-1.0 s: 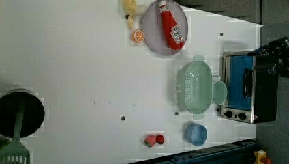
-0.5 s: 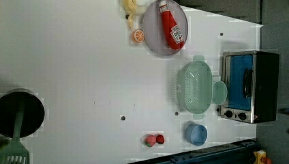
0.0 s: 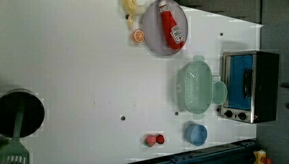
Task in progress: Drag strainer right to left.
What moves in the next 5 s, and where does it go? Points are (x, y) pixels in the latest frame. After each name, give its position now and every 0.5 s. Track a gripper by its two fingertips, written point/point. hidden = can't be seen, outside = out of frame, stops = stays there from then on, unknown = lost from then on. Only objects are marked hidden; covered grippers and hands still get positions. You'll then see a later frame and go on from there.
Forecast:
green oval strainer: (195, 87) (195, 87) (195, 87) (194, 87) (190, 87) (184, 87) (172, 86) (159, 85) (151, 85) (142, 84) (128, 84)
black robot gripper: outside outside (194, 75)/(199, 94) (184, 74)/(184, 94) (181, 76)/(180, 96) (175, 77)/(174, 98) (161, 79)/(162, 100) (146, 78)/(147, 100) (136, 77)/(136, 100) (126, 78)/(127, 102) (110, 76)/(111, 100)

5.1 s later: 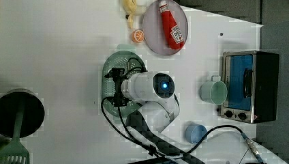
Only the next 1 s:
green oval strainer: (125, 84) (122, 83) (118, 82)
black robot gripper: (106, 76)/(107, 99) (104, 73)/(103, 97) (100, 77)/(102, 101)

